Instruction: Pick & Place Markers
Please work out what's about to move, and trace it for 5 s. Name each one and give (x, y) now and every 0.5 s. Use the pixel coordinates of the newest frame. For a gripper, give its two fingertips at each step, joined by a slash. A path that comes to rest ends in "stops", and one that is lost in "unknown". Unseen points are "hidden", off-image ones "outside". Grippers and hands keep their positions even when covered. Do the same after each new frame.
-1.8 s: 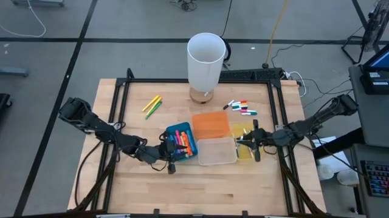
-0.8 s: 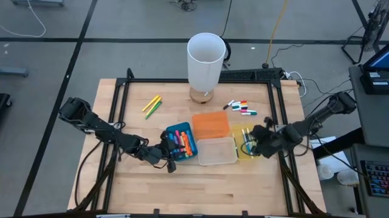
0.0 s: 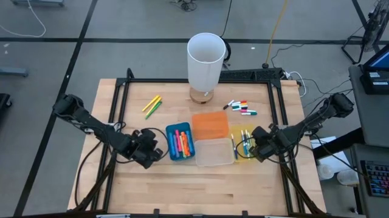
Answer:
blue bin with markers: (181, 142) (176, 141) (170, 141) stops
orange bin: (210, 125) (205, 126) (201, 126) stops
clear bin: (215, 152) (208, 153) (202, 154) stops
yellow bin with pens: (243, 142) (238, 144) (232, 145) stops
robot's left gripper: (158, 141)/(158, 142) (157, 143)/(158, 143) (157, 143)/(157, 143) (162, 140)/(162, 140) (178, 155)/(178, 155) (166, 124)/(166, 125) (154, 116)/(154, 116) (153, 115)/(153, 115) (152, 109)/(152, 111) stops
robot's right gripper: (256, 136)/(256, 136) (250, 136)/(250, 136) (247, 138)/(247, 138) (250, 120)/(250, 120) (245, 116)/(246, 114) (244, 106)/(245, 104) (237, 101)/(239, 99) (235, 100)/(236, 99) (245, 110)/(248, 106) (244, 117)/(245, 112) (247, 115)/(249, 111)

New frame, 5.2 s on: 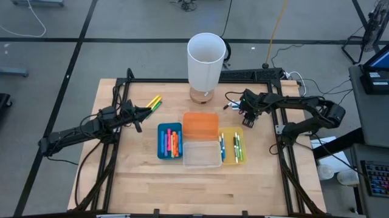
teal-capped white marker: hidden hidden hidden hidden hidden (249, 111) (249, 111) (236, 109) (219, 141) (214, 145) (209, 148)
robot's right gripper: (248, 116)/(250, 112) (248, 112)/(251, 108) (249, 112)/(252, 107) (252, 107)/(255, 105) (252, 109)/(256, 108) (252, 112)/(255, 111) (252, 110)/(253, 109) (235, 108)/(235, 108) (217, 142)/(217, 141) (207, 156)/(206, 155) (206, 153)/(205, 149)

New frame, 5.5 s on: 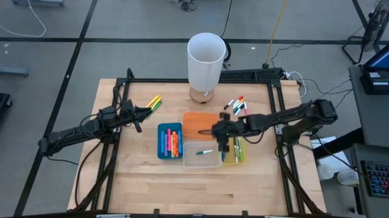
pink-capped white marker: (246, 108) hidden hidden (246, 108) (246, 108) (245, 107) (239, 108) (221, 129) (211, 155) (209, 165) (208, 165)
robot's right gripper: (212, 138)/(212, 132) (236, 105)/(240, 101) (243, 107)/(247, 104) (245, 109)/(249, 107) (248, 113)/(251, 111) (248, 111)/(249, 111) (241, 109)/(242, 108) (224, 128)/(224, 127) (212, 158)/(211, 156) (211, 159)/(210, 153) (219, 125)/(220, 119)

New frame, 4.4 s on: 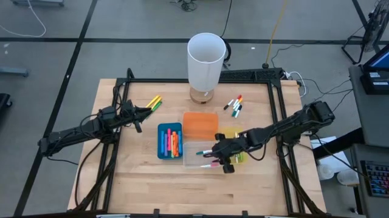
black-capped white marker: (238, 111) (238, 111) hidden hidden hidden hidden hidden hidden (217, 138) (213, 147) (208, 158)
robot's right gripper: (212, 161)/(211, 156) (218, 132)/(218, 126) (235, 108)/(240, 104) (235, 111)/(240, 108) (238, 114)/(242, 112) (241, 114)/(245, 112) (243, 112)/(244, 112) (240, 107)/(241, 107) (218, 121)/(218, 120) (210, 156)/(210, 155) (209, 158)/(208, 152)

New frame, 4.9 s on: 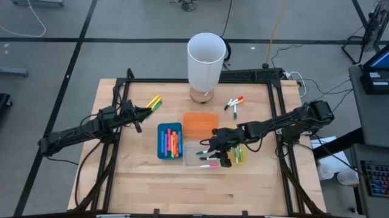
green-capped white marker: (235, 112) (235, 112) hidden hidden hidden (235, 113) (233, 113) (225, 120) (216, 139) (209, 155) (208, 162)
robot's right gripper: (209, 157)/(208, 153) (216, 142)/(216, 137) (235, 105)/(238, 102) (232, 111)/(236, 108) (235, 113)/(239, 110) (240, 116)/(240, 115) (234, 110)/(235, 109) (219, 125)/(219, 124) (208, 152)/(207, 151) (208, 155)/(208, 152) (219, 143)/(219, 142)

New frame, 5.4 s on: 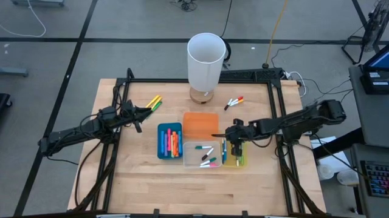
yellow bin with pens: (235, 149) (234, 146) (232, 143) stops
orange-capped white marker: (237, 103) (237, 103) (237, 103) (237, 103) (237, 103) (237, 103) (237, 103) (236, 104) (235, 104) (218, 125) (209, 150)
robot's right gripper: (227, 140)/(227, 140) (221, 134)/(221, 134) (217, 129)/(217, 129) (223, 121)/(223, 121) (233, 104)/(236, 99) (236, 104)/(238, 99) (238, 110)/(240, 106) (241, 111)/(242, 111) (235, 104)/(235, 104) (222, 123)/(222, 123) (211, 154)/(210, 153)

